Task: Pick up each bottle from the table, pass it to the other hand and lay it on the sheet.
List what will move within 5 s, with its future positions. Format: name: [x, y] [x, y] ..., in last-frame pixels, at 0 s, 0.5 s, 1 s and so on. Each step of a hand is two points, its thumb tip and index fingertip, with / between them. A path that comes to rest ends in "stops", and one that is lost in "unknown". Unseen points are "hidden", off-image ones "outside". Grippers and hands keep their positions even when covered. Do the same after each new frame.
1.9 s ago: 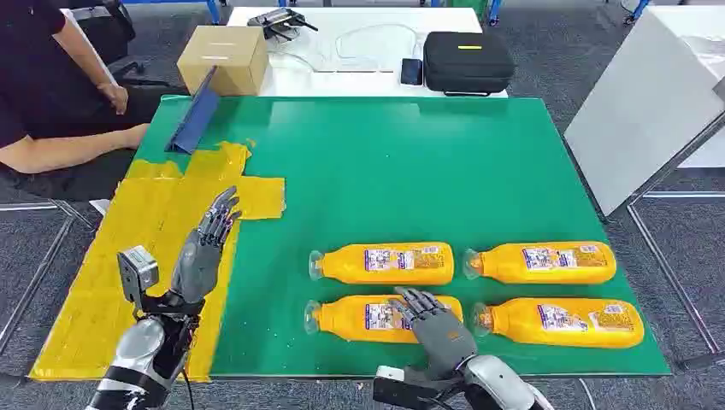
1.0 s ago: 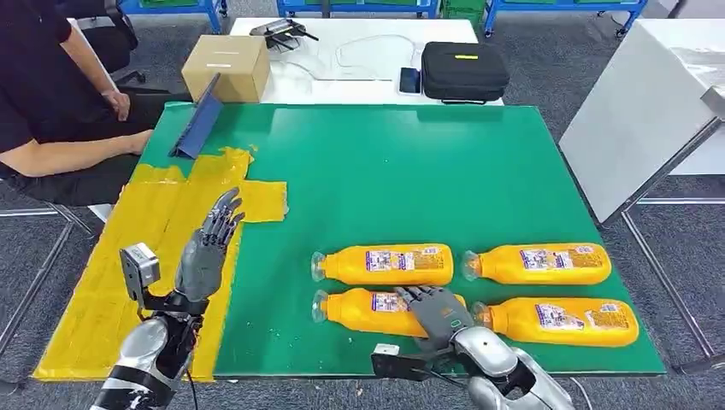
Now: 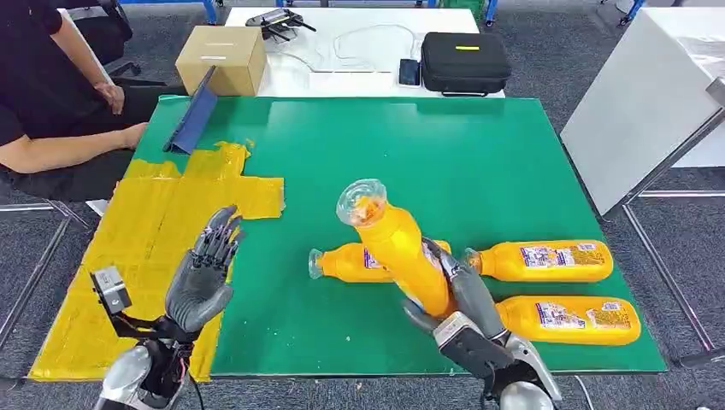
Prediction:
orange detergent bottle: [403, 254] [356, 261] [304, 277] [272, 292] [272, 292] [240, 254] [202, 235] [160, 229] [119, 223] [144, 226] [168, 229]
left robot hand: [230, 290]/[234, 207] [248, 313]/[250, 214] [236, 306]/[244, 211] [224, 294]/[237, 202] [228, 285]/[222, 251] [207, 250]/[197, 226] [196, 237]/[187, 216] [193, 240]/[187, 217] [190, 242]/[187, 217] [221, 259]/[225, 217] [251, 276]/[263, 217]
right robot hand: [404, 302]/[421, 241] [375, 304]/[373, 240] [338, 315]/[328, 251] [313, 332]/[297, 267] [310, 331]/[296, 267] [339, 325]/[336, 248] [360, 319]/[362, 236] [377, 312]/[379, 229] [393, 306]/[397, 222] [387, 286]/[383, 213] [381, 267]/[369, 204]

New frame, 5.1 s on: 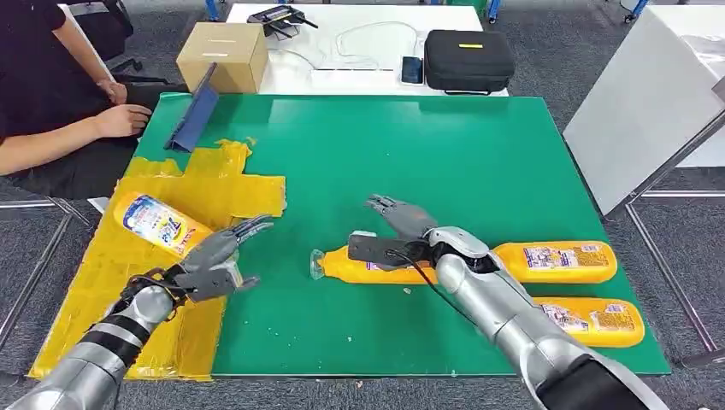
orange detergent bottle: [173, 230] [180, 229] [153, 223] [67, 196] [99, 119] [199, 64] [247, 57] [254, 58] stops
orange detergent bottle: [384, 264] [398, 265] [406, 265] [410, 262] [410, 253] [359, 223] [345, 216] [310, 233] [270, 282] [259, 292] [258, 298]
left robot hand: [257, 280]/[271, 217] [204, 222]/[245, 169] [195, 204]/[240, 163] [191, 206]/[239, 165] [183, 212]/[234, 164] [187, 238]/[212, 176] [212, 257]/[210, 180] [227, 267]/[214, 180] [204, 283]/[204, 187] [211, 299]/[222, 200] [222, 316]/[234, 231]
right robot hand: [379, 263]/[366, 203] [400, 287]/[382, 229] [406, 289]/[387, 238] [407, 285]/[398, 234] [406, 274]/[403, 224] [354, 258]/[373, 192] [339, 256]/[363, 184] [316, 281]/[328, 206] [285, 328]/[278, 250] [281, 336]/[270, 259] [281, 340]/[265, 265]
human hand on the left: [138, 108]/[152, 112] [160, 171]/[148, 198] [133, 191]/[118, 222] [66, 184]/[64, 216] [105, 135]/[130, 155] [208, 71]/[225, 91] [258, 59]/[266, 76] [125, 34]/[146, 45] [117, 151]/[130, 148] stops
human hand on the right: [113, 97]/[119, 106] [116, 102]/[121, 112] [117, 103]/[122, 112] [117, 102]/[124, 111] [117, 100]/[126, 109] [112, 96]/[121, 106] [114, 99]/[121, 109] [114, 101]/[121, 111] [117, 104]/[122, 113] [111, 102]/[119, 112] [162, 57]/[176, 46]

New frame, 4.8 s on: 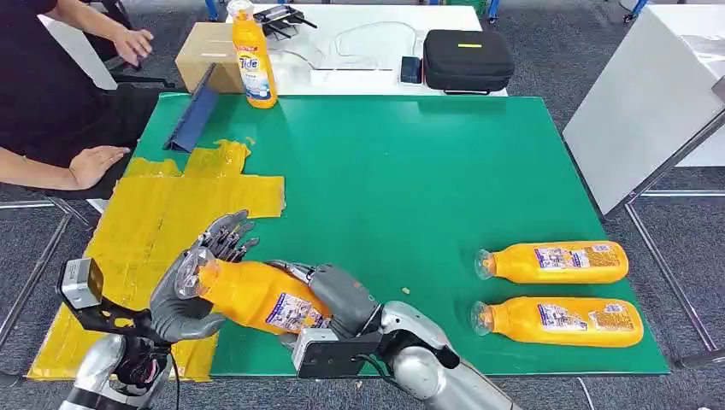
orange detergent bottle: [258, 296] [256, 301] [258, 300] [176, 258] [163, 256] [172, 265] [184, 272] [201, 276] [205, 280] stops
cardboard box: [223, 60] [234, 58] [247, 58] [253, 60] stops
left robot hand: [223, 319]/[242, 212] [219, 311]/[222, 260] [220, 306]/[217, 268] [194, 254]/[187, 229] [199, 262]/[200, 235] [214, 288]/[225, 254] [229, 308]/[249, 270] [253, 324]/[263, 261] [228, 320]/[252, 256] [187, 311]/[233, 253] [169, 314]/[230, 250]
right robot hand: [281, 339]/[267, 263] [282, 342]/[261, 267] [288, 345]/[272, 252] [359, 334]/[370, 244] [395, 352]/[412, 259] [418, 378]/[435, 281] [438, 402]/[447, 299] [452, 387]/[461, 290] [487, 391]/[498, 297] [523, 392]/[530, 301] [557, 362]/[569, 294]
human hand on the left: [117, 151]/[130, 148] [116, 152]/[129, 149] [116, 151]/[129, 149] [117, 149]/[131, 147] [117, 149]/[131, 146] [116, 149]/[130, 147] [117, 149]/[131, 147] [119, 152]/[133, 149] [118, 153]/[132, 151] [116, 143]/[129, 147] [160, 191]/[146, 225]
human hand on the right: [137, 63]/[151, 52] [200, 47]/[214, 37] [224, 45]/[236, 36] [185, 73]/[194, 56] [166, 86]/[179, 74] [156, 92]/[174, 89] [150, 97]/[172, 102] stops

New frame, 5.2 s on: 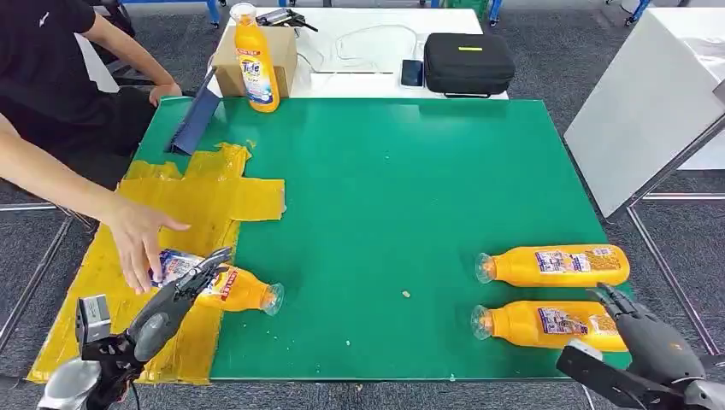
orange detergent bottle: [204, 281] [131, 249] [25, 173] [140, 62] [234, 68] [237, 74] stops
orange detergent bottle: [561, 322] [561, 322] [561, 322] [560, 323] [552, 327] [532, 332] [512, 338] [455, 310] [399, 283] [335, 264] [280, 250]
left robot hand: [165, 317]/[232, 249] [159, 317]/[233, 246] [156, 313]/[231, 241] [154, 308]/[230, 236] [151, 302]/[227, 230] [153, 302]/[224, 226] [156, 301]/[222, 223] [197, 306]/[229, 223] [237, 310]/[236, 223] [245, 285]/[238, 200] [250, 265]/[238, 181]
right robot hand: [572, 345]/[589, 290] [581, 332]/[600, 287] [566, 324]/[580, 282] [563, 335]/[572, 289] [555, 354]/[555, 300] [542, 362]/[534, 307] [528, 369]/[513, 314] [469, 345]/[459, 281] [410, 322]/[406, 249] [355, 304]/[353, 237] [307, 291]/[308, 229]
human hand on the left: [189, 227]/[159, 280] [102, 221]/[89, 258] [16, 159]/[54, 204] [157, 78]/[179, 100] [229, 81]/[239, 98] [184, 106]/[194, 116] [139, 130]/[149, 135] [140, 126]/[151, 131] [142, 122]/[152, 127] stops

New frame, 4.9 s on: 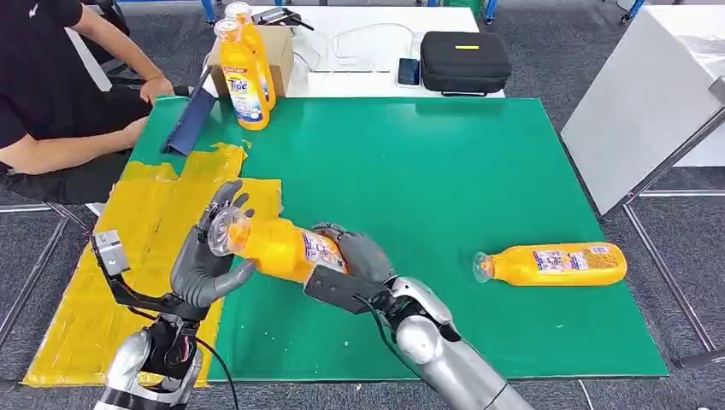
orange detergent bottle: [283, 249] [265, 258] [244, 273] [244, 272] [236, 273] [189, 267] [182, 279] [197, 289] [211, 286] stops
left robot hand: [252, 265]/[239, 181] [246, 268]/[234, 180] [243, 275]/[229, 193] [243, 272]/[224, 239] [244, 272]/[221, 241] [222, 259]/[193, 233] [225, 292]/[221, 254] [243, 322]/[259, 277] [261, 325]/[267, 260] [209, 295]/[241, 237] [148, 288]/[223, 227]
right robot hand: [310, 290]/[312, 228] [291, 298]/[291, 237] [275, 310]/[275, 249] [273, 311]/[274, 248] [287, 314]/[290, 250] [344, 328]/[361, 255] [409, 332]/[424, 255] [431, 324]/[439, 245] [437, 290]/[452, 220] [491, 277]/[505, 223] [542, 283]/[556, 240]
human hand on the left: [144, 119]/[153, 123] [145, 118]/[154, 122] [145, 118]/[154, 122] [145, 118]/[154, 122] [144, 119]/[154, 123] [142, 125]/[152, 129] [139, 130]/[149, 133] [138, 131]/[148, 135] [143, 124]/[152, 128] [120, 110]/[127, 121] [164, 201]/[150, 229]

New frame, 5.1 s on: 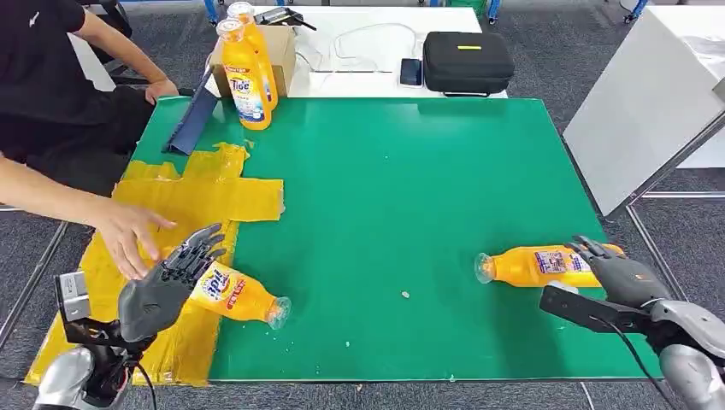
orange detergent bottle: [214, 285] [207, 279] [82, 237] [20, 180] [179, 83] [233, 95] stops
orange detergent bottle: [554, 264] [554, 264] [554, 264] [552, 284] [546, 275] [431, 221] [359, 209] [266, 227] [221, 259] [222, 271] [229, 276]
left robot hand: [136, 288]/[220, 225] [120, 281]/[215, 220] [110, 271]/[208, 208] [108, 256]/[207, 196] [117, 247]/[212, 194] [127, 258]/[207, 196] [183, 261]/[200, 177] [207, 264]/[196, 167] [203, 263]/[197, 169] [199, 258]/[193, 205] [209, 262]/[199, 235]
right robot hand: [552, 285]/[565, 243] [566, 272]/[585, 230] [581, 293]/[570, 229] [574, 319]/[551, 261] [568, 308]/[557, 257] [427, 270]/[458, 227] [362, 265]/[386, 209] [296, 287]/[300, 217] [267, 317]/[261, 243] [268, 327]/[262, 253] [274, 331]/[265, 252]
human hand on the left: [177, 224]/[157, 257] [178, 237]/[161, 263] [66, 212]/[52, 254] [34, 187]/[65, 205] [183, 87]/[202, 104] [238, 102]/[253, 118] [167, 110]/[179, 119] [140, 120]/[149, 126] stops

